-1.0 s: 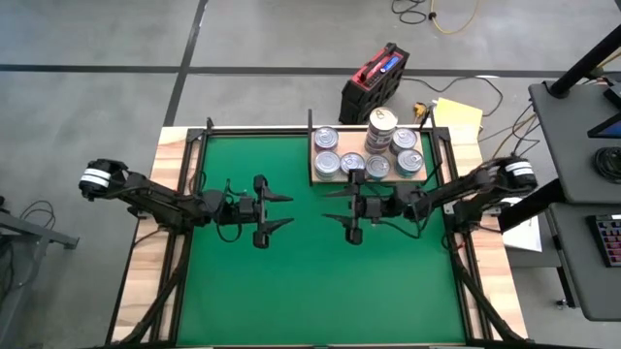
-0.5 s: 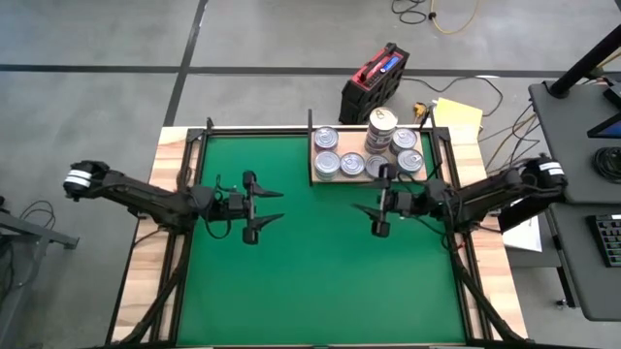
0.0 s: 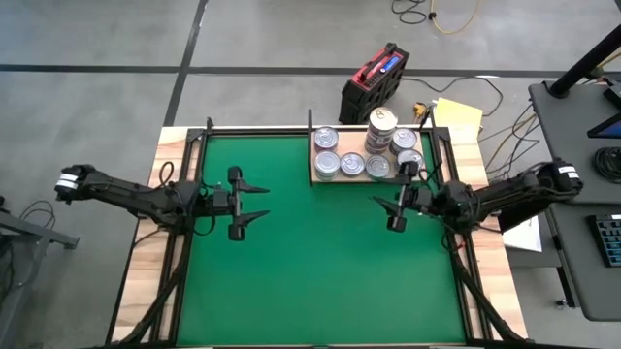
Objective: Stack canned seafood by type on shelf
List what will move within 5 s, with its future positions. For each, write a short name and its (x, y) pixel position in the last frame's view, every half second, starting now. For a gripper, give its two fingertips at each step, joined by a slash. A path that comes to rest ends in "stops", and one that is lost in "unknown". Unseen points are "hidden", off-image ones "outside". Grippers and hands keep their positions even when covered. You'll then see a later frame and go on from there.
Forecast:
robot's left gripper: (270, 193)/(271, 211) (266, 189)/(268, 207) (266, 189)/(267, 206) (265, 188)/(267, 206) (265, 189)/(267, 206) (246, 184)/(249, 200) (231, 177)/(234, 193) (241, 188)/(244, 203) (243, 189)/(245, 205) (245, 191)/(248, 206) (247, 193)/(249, 208)
robot's right gripper: (370, 195)/(373, 181) (386, 189)/(390, 175) (394, 187)/(398, 173) (396, 185)/(400, 172) (395, 189)/(399, 176) stops

